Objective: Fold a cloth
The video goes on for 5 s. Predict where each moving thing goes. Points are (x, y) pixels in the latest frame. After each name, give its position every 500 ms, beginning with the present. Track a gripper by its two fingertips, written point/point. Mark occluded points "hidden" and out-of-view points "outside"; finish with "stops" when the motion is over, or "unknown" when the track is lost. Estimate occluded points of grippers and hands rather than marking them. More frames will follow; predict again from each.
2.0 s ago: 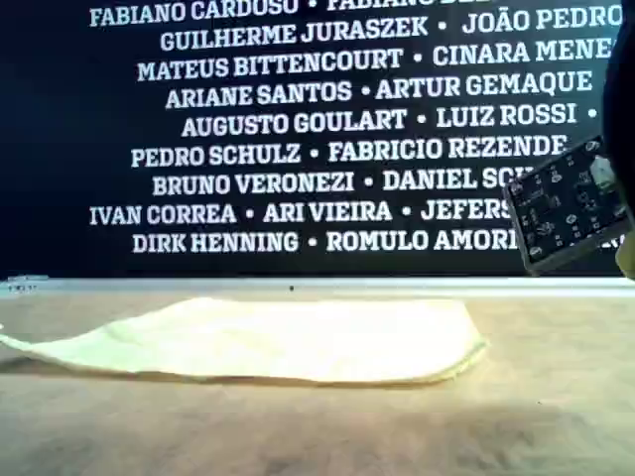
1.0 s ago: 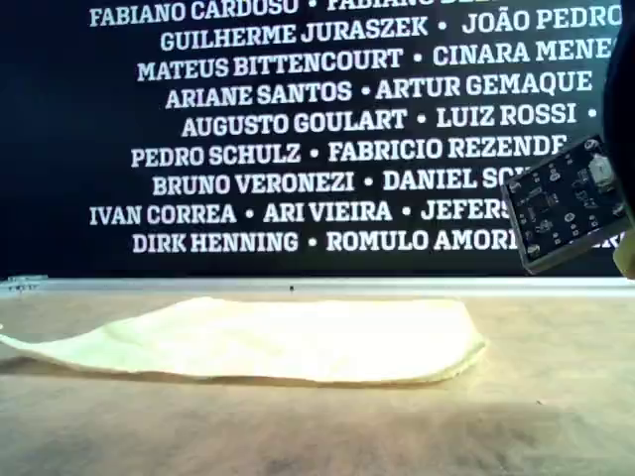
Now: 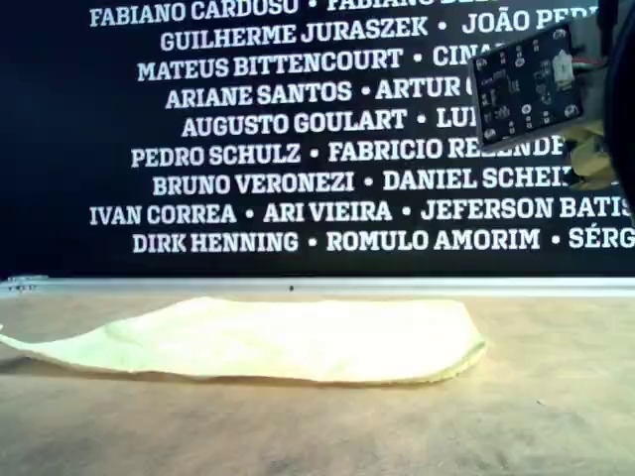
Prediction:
yellow cloth: (278, 339) (278, 339) (278, 339) (278, 339) (278, 339) (278, 339) (278, 339) (278, 339) (279, 341) (281, 336) (286, 328)
left gripper: outside outside outside outside outside (0, 365)/(19, 322) (2, 373)/(39, 331) (32, 347)/(45, 331) (28, 347)/(41, 332) (40, 331)/(52, 315) (64, 303)/(74, 287)
right gripper: (573, 186)/(569, 173) (524, 182)/(519, 174) (498, 305)/(481, 271) (504, 368)/(480, 325) (491, 372)/(470, 333) (483, 390)/(462, 351) (478, 386)/(458, 348) (477, 385)/(467, 359) (480, 384)/(471, 360) (479, 352)/(471, 332) (476, 300)/(468, 286)

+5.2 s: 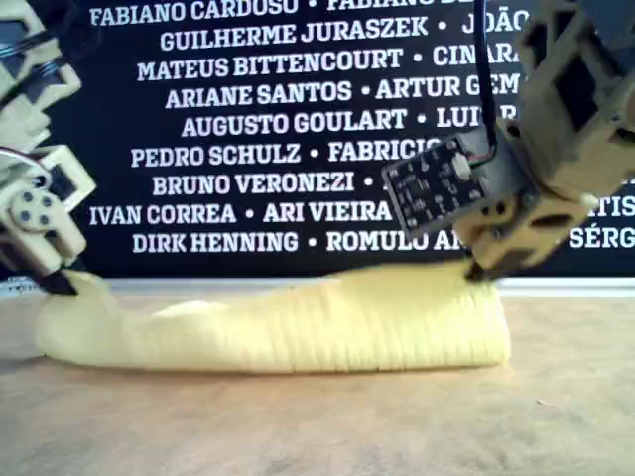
yellow cloth: (288, 325) (297, 297) (303, 302) (303, 308) (305, 305) (302, 307) (298, 315) stops
left gripper: (73, 293)/(83, 276) (129, 285)/(135, 272) (161, 288)/(166, 279) (165, 291)/(172, 280) (165, 286)/(177, 265) (165, 288)/(179, 261) (160, 295)/(175, 266) (138, 261)/(155, 230) (113, 211)/(134, 178) outside outside
right gripper: (474, 279)/(467, 268) (445, 231)/(440, 223) (432, 244)/(427, 237) (428, 261)/(423, 253) (435, 261)/(428, 251) (441, 265)/(431, 251) (449, 268)/(435, 250) (465, 255)/(450, 236) (491, 203)/(476, 181) (522, 132)/(506, 104) (539, 179)/(521, 132)

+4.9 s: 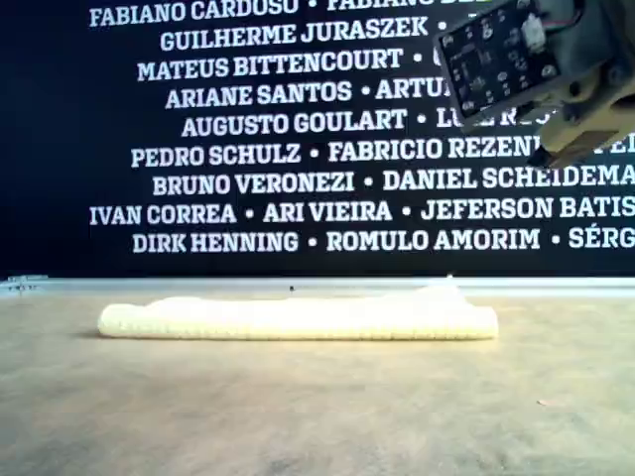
yellow cloth: (300, 317) (300, 317) (300, 317) (300, 317) (300, 317) (300, 317) (301, 317) (302, 317) (304, 317) (298, 313) (290, 308)
left gripper: outside outside outside outside (14, 286)/(29, 234) (73, 321)/(108, 274) (96, 327)/(124, 287) (119, 333)/(141, 300) (129, 336)/(142, 313) (109, 324)/(121, 304) (81, 308)/(94, 287)
right gripper: (533, 165)/(516, 119) (557, 234)/(535, 182) (550, 261)/(532, 208) (527, 209)/(510, 160) (508, 285)/(487, 254) (481, 319)/(465, 286) (474, 326)/(462, 296) (468, 333)/(459, 306) (465, 336)/(458, 313) (458, 318)/(453, 293) (449, 293)/(446, 265)

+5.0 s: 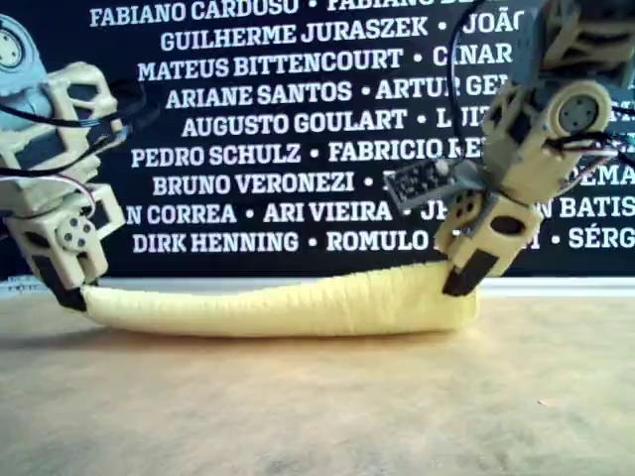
yellow cloth: (290, 308) (278, 307) (266, 305) (243, 307) (224, 322) (218, 367) stops
left gripper: (81, 308)/(94, 287) (47, 308)/(60, 285) (13, 308)/(25, 283) (0, 308)/(0, 281) (0, 312)/(0, 284) outside outside outside outside outside outside
right gripper: (449, 293)/(446, 265) (452, 286)/(451, 258) (456, 280)/(457, 251) (458, 279)/(460, 250) (460, 281)/(459, 254) (469, 283)/(457, 258) (485, 266)/(476, 253) (493, 294)/(477, 268) (500, 334)/(474, 289) (499, 371)/(464, 313) (463, 415)/(426, 356)

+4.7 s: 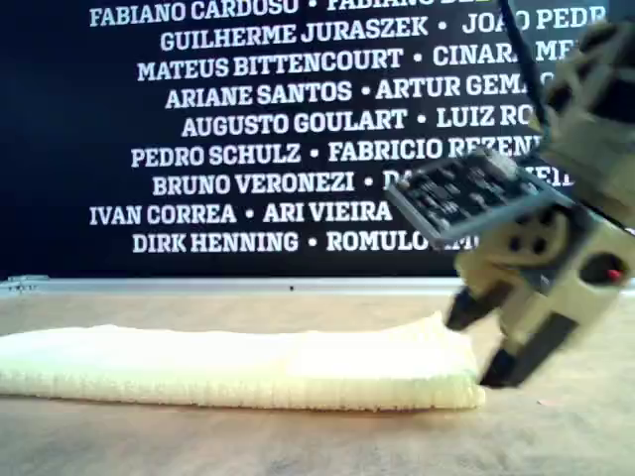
yellow cloth: (218, 366) (218, 366) (218, 366) (218, 366) (220, 359) (219, 350) (169, 339) (136, 325) (110, 341) (101, 349) (102, 351)
right gripper: (487, 384)/(450, 327) (446, 435)/(410, 376) (431, 393)/(399, 338) (425, 405)/(399, 363) (404, 355)/(388, 329) (352, 295)/(345, 283) (193, 272)/(186, 261) (91, 248)/(86, 236) (26, 295)/(25, 281) (0, 310)/(0, 289) (64, 289)/(49, 265)

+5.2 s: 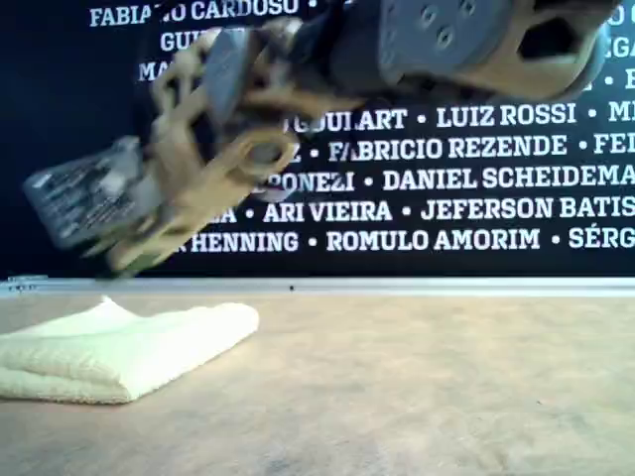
right gripper: (106, 277)/(81, 254) (282, 216)/(272, 205) (390, 100)/(383, 93) outside outside (633, 211)/(630, 200) (633, 248)/(633, 237) (633, 272)/(633, 261) (633, 272)/(633, 261) (633, 266)/(633, 255) (633, 257)/(633, 246)

